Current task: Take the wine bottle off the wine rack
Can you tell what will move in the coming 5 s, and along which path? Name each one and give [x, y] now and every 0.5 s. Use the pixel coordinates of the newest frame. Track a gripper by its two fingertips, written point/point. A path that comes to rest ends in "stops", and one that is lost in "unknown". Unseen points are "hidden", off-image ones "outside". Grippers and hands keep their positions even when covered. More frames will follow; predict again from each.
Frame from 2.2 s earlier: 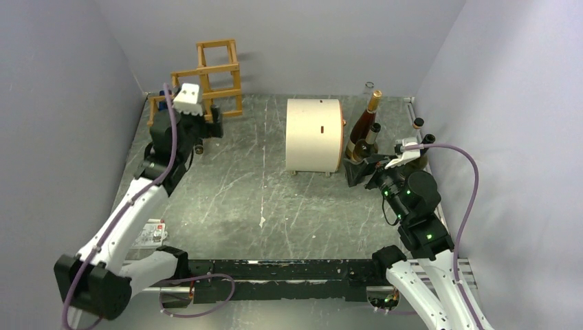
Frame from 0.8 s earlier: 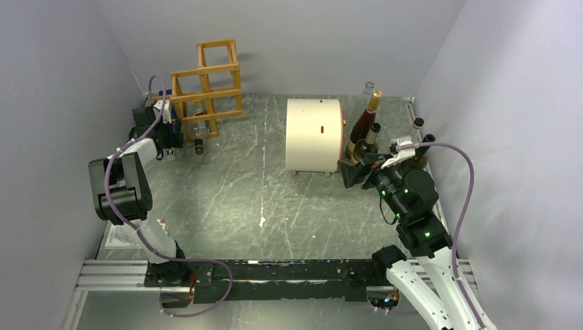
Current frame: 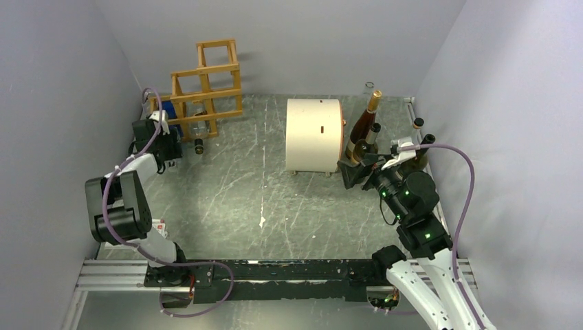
blue square glass bottle: [170, 131] [173, 148] [177, 161] [183, 171] [188, 178] [188, 179] [188, 181] [199, 186] [253, 187] [303, 189] [341, 186]
robot's left gripper: [163, 152]/[180, 150] [166, 169]/[181, 164] [165, 179]/[181, 171] [170, 186]/[186, 177] [179, 194]/[192, 182] [183, 196]/[193, 180] [183, 197]/[193, 181] [163, 182]/[181, 159] [156, 165]/[178, 147] [161, 141]/[182, 128] [163, 139]/[184, 129]
robot's right gripper: [339, 161]/[365, 153] [337, 163]/[362, 155] [330, 166]/[353, 155] [297, 190]/[312, 166] [231, 206]/[243, 179] [196, 213]/[209, 185] [181, 200]/[192, 179] [193, 198]/[205, 178] [246, 184]/[261, 170] [298, 185]/[316, 176] [342, 170]/[363, 169]

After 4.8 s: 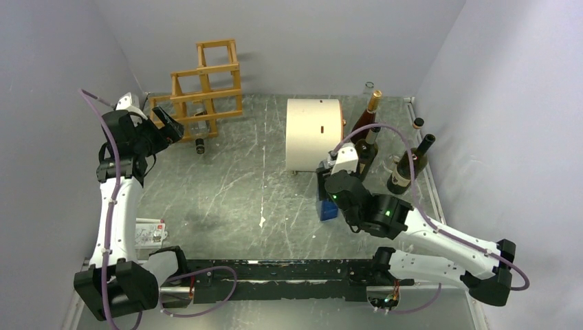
blue square glass bottle: [327, 191] [353, 181] [357, 177] [359, 176] [363, 175] stops
clear bottle with black and gold cap: [199, 125] [199, 125] [199, 125] [199, 125] [199, 125] [199, 125] [199, 125] [199, 125] [199, 125] [199, 132] [201, 146]
robot's left gripper: [162, 138]/[183, 127] [163, 140]/[185, 130] [164, 139]/[186, 130] [166, 140]/[188, 132] [166, 140]/[188, 132] [169, 142]/[191, 134] [194, 154]/[216, 148] [192, 149]/[213, 144] [195, 148]/[204, 146] [198, 159]/[205, 157] [201, 172]/[207, 169]
robot's right gripper: [321, 178]/[341, 173] [355, 165]/[375, 167] [358, 162]/[377, 165] [356, 163]/[379, 166] [356, 154]/[387, 159] [337, 142]/[369, 135] [301, 157]/[325, 135] [309, 160]/[333, 138] [308, 161]/[332, 138] [307, 160]/[331, 138] [295, 163]/[317, 141]

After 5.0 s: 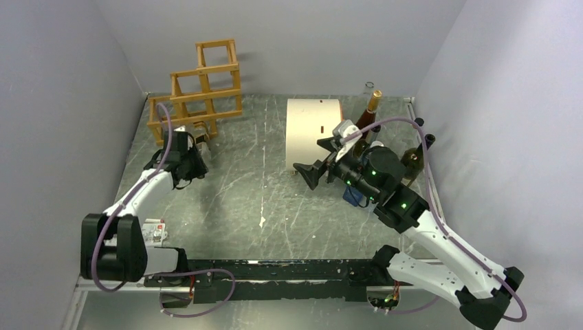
clear bottle with black and gold cap: [201, 146] [209, 163] [214, 177] [215, 186] [216, 188] [222, 188] [251, 188] [280, 183] [288, 184] stops
robot's left gripper: [201, 172]/[207, 169] [206, 188]/[212, 185] [210, 204]/[216, 201] [206, 210]/[212, 207] [204, 209]/[211, 206] [188, 190]/[212, 180] [178, 166]/[203, 158] [181, 161]/[205, 153] [183, 160]/[206, 151] [181, 153]/[205, 145] [169, 108]/[197, 106]
robot's right gripper: [295, 163]/[317, 141] [258, 169]/[277, 143] [231, 199]/[238, 169] [221, 211]/[221, 182] [207, 202]/[208, 178] [210, 199]/[214, 176] [235, 186]/[247, 167] [270, 180]/[286, 168] [277, 184]/[293, 171] [281, 185]/[304, 167] [310, 145]/[343, 133]

